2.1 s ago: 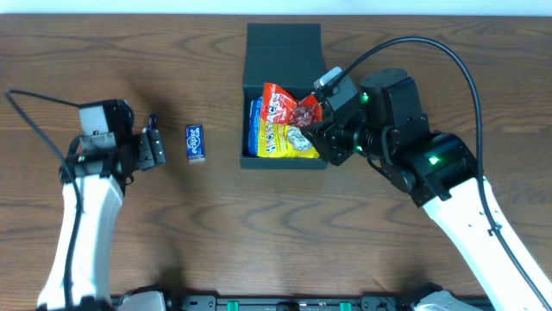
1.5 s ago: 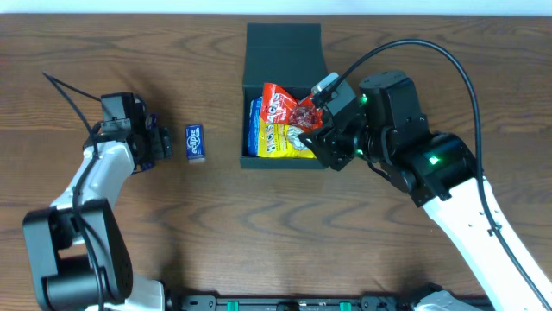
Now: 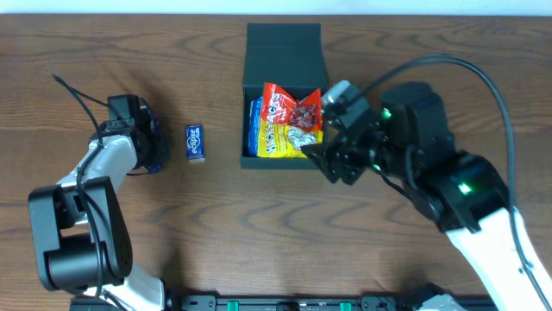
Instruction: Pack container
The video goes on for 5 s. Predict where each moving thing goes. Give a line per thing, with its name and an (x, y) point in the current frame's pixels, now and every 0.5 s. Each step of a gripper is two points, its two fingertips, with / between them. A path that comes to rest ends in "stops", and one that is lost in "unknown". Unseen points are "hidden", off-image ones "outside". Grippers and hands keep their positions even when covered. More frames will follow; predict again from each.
dark blue candy bar: (153, 143) (195, 125) (231, 112) (245, 122) (252, 127) stops
left gripper: (160, 147)/(147, 149) (199, 137)/(188, 138) (233, 130)/(223, 130) (249, 130)/(238, 130) (246, 128)/(233, 129) (217, 132)/(201, 133) (205, 143)/(185, 143) (207, 144)/(185, 145) (206, 145)/(186, 145) (206, 145)/(187, 146) (223, 138)/(206, 139)
right gripper: (301, 149)/(304, 146) (310, 161)/(313, 158) (317, 172)/(320, 168) (317, 175)/(319, 171) (317, 177)/(319, 173) stops

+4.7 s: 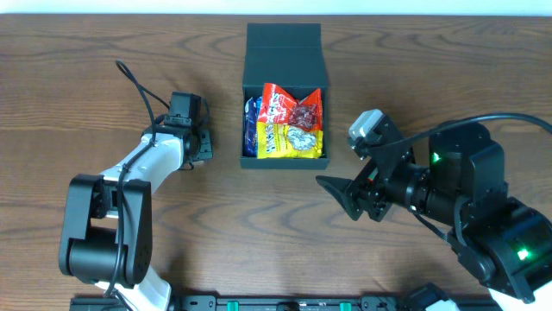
blue Eclipse gum pack: hidden hidden (258, 109) hidden (266, 129) stops
left gripper: (205, 145)/(187, 146) (235, 134)/(218, 134) (265, 123)/(248, 122) (277, 126)/(257, 126) (247, 114)/(233, 114) (221, 106)/(215, 105) (216, 82)/(212, 80) (222, 68)/(219, 67) (231, 65)/(228, 63) (234, 66)/(231, 64) (236, 70)/(234, 67)
right gripper: (316, 180)/(318, 176) (316, 182)/(318, 179) (316, 185)/(318, 181) (316, 187)/(318, 183) (319, 185)/(322, 181) (329, 138)/(332, 135) (343, 102)/(345, 99) (342, 89)/(343, 86) (331, 91)/(332, 88) (326, 77)/(326, 74) (322, 69)/(322, 66)

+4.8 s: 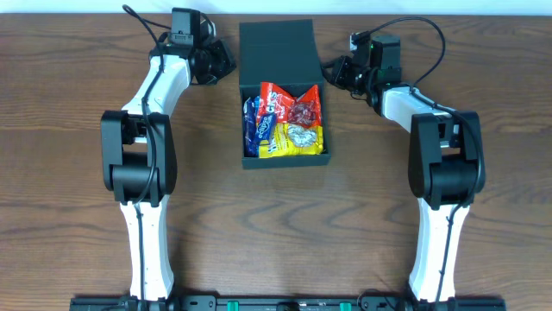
dark green box with hinged lid: (283, 94) (282, 94) (283, 94) (284, 90) (283, 92) (283, 109) (282, 126) (281, 131) stops
left gripper: (235, 67)/(233, 65) (237, 73)/(235, 70) (239, 73)/(237, 69) (241, 65)/(239, 62) (241, 62)/(239, 59) (241, 68)/(239, 65) (241, 73)/(239, 70) (222, 73)/(220, 70) (208, 72)/(207, 68) (198, 81)/(197, 78) (191, 88)/(191, 84)
right gripper: (323, 69)/(323, 66) (321, 69)/(322, 66) (321, 67)/(322, 64) (324, 67)/(325, 64) (323, 71)/(323, 68) (316, 75)/(316, 72) (309, 79)/(310, 77) (310, 79)/(310, 77) (318, 51)/(318, 48) (334, 32)/(335, 24) (338, 25)/(341, 10)

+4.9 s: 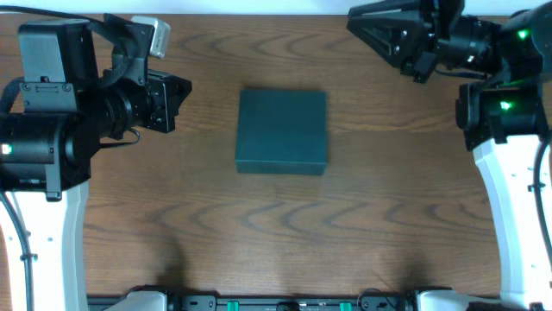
left gripper: (191, 88)/(191, 84) (191, 94)/(190, 89) (185, 131)/(183, 127) (185, 201)/(181, 197) (208, 230)/(189, 222) (223, 234)/(171, 217) (218, 228)/(161, 214) (212, 218)/(153, 209) (207, 207)/(145, 204) (203, 199)/(140, 200) (204, 195)/(141, 198)
right gripper: (348, 26)/(349, 13) (314, 40)/(319, 26) (333, 103)/(340, 95) (406, 176)/(411, 171) (386, 219)/(407, 210) (363, 235)/(413, 218) stops

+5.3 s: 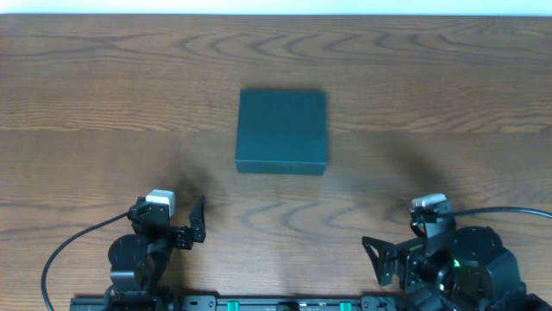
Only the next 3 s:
right gripper: (362, 238)/(414, 221) (363, 229)/(415, 214) (346, 222)/(390, 213) (341, 229)/(380, 219) stops

